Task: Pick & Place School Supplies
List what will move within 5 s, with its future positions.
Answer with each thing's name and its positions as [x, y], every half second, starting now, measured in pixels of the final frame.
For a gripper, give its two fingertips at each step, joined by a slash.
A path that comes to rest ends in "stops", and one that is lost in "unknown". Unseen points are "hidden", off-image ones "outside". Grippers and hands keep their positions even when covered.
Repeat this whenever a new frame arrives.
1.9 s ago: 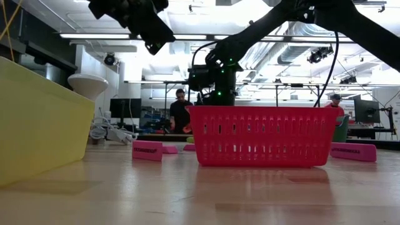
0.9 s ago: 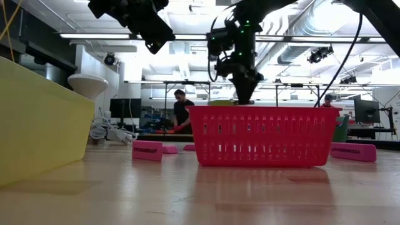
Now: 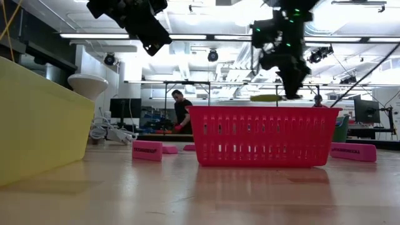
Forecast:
robot's left gripper: [170, 40]/[167, 36] [173, 37]/[171, 33] [174, 36]/[172, 31] [174, 36]/[172, 31] [174, 36]/[172, 32] [174, 36]/[172, 32] [174, 36]/[172, 32] [174, 36]/[172, 32] [172, 30]/[170, 25] [174, 17]/[170, 11] [180, 6]/outside
robot's right gripper: [287, 98]/[289, 99] [313, 125]/[315, 125] [312, 130]/[315, 130] [309, 130]/[312, 129] [307, 130]/[311, 129] [302, 122]/[306, 121] [282, 91]/[284, 93] [326, 81]/[322, 86] outside/[386, 71] outside outside

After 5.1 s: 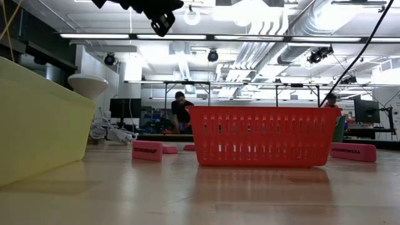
scissors with yellow-green handles: hidden hidden hidden hidden hidden hidden [366, 68] [341, 81] [316, 95] [301, 103] hidden
robot's right gripper: outside outside outside outside outside outside [356, 76]/[354, 76] [313, 91]/[312, 90] [307, 96]/[307, 95] [311, 114]/[310, 113] [309, 129]/[308, 128]

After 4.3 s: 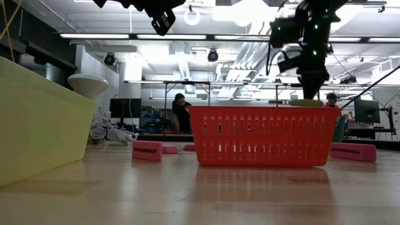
robot's right gripper: [306, 103]/[306, 102] [309, 126]/[308, 125] [306, 127]/[306, 127] [305, 127]/[305, 127] [302, 121]/[302, 121] [298, 119]/[298, 119] [298, 132]/[298, 131] [298, 131]/[298, 130] [290, 115]/[291, 113] [298, 96]/[300, 98] [317, 86]/[323, 89]

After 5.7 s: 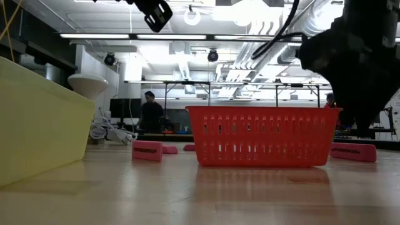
pink eraser: [353, 152] [353, 152] [353, 152] [353, 152] [353, 152] [352, 148] [314, 101] [281, 92] [256, 93] stops
robot's right gripper: [347, 125]/[361, 126] [352, 141]/[366, 140] [354, 149]/[368, 148] [353, 149]/[368, 148] [360, 157]/[367, 156] [364, 154]/[367, 154] [333, 110]/[335, 111] [262, 64]/[264, 67] [263, 96]/[265, 98] [263, 92]/[266, 97] [262, 92]/[265, 97]

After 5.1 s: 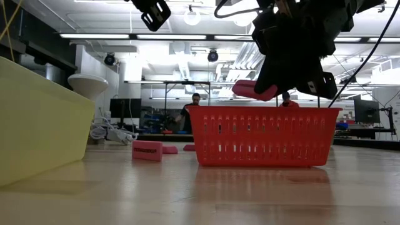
robot's left gripper: outside outside outside [149, 52]/[147, 47] [150, 64]/[148, 61] [147, 99]/[144, 98] [156, 87]/[150, 82] [150, 90]/[142, 84] [155, 99]/[145, 95] [152, 122]/[141, 122] [154, 132]/[144, 134]
robot's right gripper: [262, 92]/[265, 97] [259, 88]/[266, 99] [246, 79]/[251, 90] [244, 58]/[246, 70] [276, 39]/[275, 52] [368, 80]/[364, 89] outside outside outside outside outside

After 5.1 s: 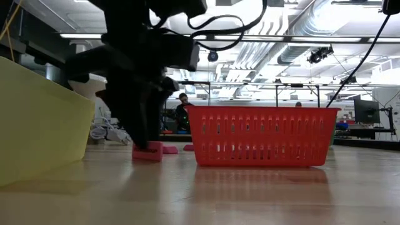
pink eraser: [147, 151] [147, 151] [147, 151] [146, 151] [150, 124] [183, 123] [216, 122] [242, 122] hidden hidden hidden
robot's left gripper: [151, 137]/[140, 140] [149, 141]/[137, 143] [146, 142]/[141, 143] [141, 142]/[139, 142] [147, 118]/[145, 118] [192, 66]/[191, 64] [224, 77]/[223, 77] [231, 82]/[228, 81] [196, 75]/[193, 74] [160, 95]/[156, 93] [158, 113]/[152, 112]

